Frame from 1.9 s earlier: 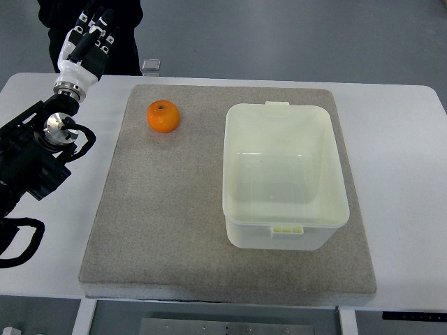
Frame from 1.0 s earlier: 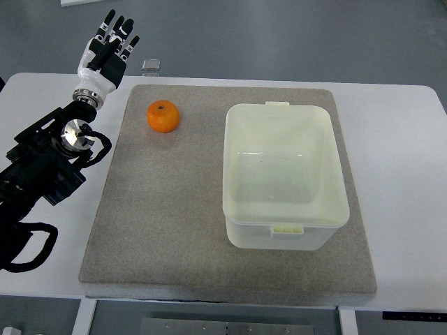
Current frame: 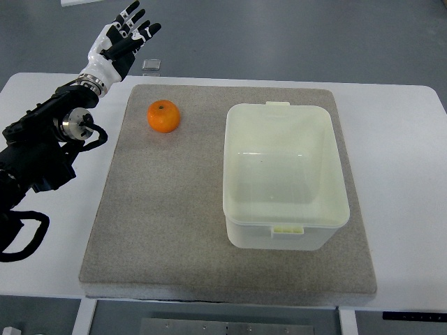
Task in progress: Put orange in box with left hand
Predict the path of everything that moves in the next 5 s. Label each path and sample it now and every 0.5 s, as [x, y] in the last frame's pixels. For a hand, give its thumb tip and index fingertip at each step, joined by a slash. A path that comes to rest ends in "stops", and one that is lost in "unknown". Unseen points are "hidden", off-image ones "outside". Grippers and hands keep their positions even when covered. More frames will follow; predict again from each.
orange: [163, 117] [163, 117] [163, 117] [163, 117] [163, 117] [161, 118] [156, 122] [156, 120] [161, 111] [167, 101] [180, 80]
left robot hand: [159, 26]/[138, 2] [164, 55]/[163, 12] [163, 88]/[184, 35] [143, 122]/[181, 84] [144, 133]/[181, 97] [144, 140]/[180, 106] [148, 144]/[177, 118] [153, 141]/[176, 120] [159, 132]/[183, 111] [164, 124]/[189, 102] [177, 106]/[207, 81]

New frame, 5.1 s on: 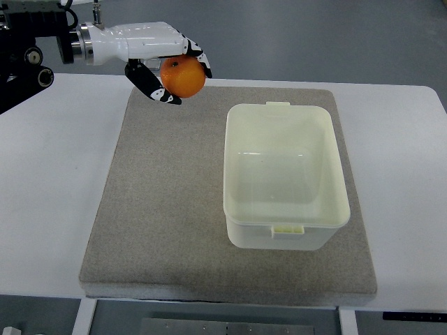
orange: [182, 76] [236, 104] [266, 147] [271, 159] [272, 175] [285, 154] [279, 153] stops
left robot hand: [180, 103]/[211, 77] [229, 132]/[267, 109] [254, 171]/[294, 157] [259, 181]/[299, 167] [260, 175]/[323, 148] [264, 146]/[326, 110] [220, 78]/[239, 41] [189, 32]/[175, 0] [177, 32]/[153, 0] [165, 38]/[140, 11] [153, 36]/[129, 13]

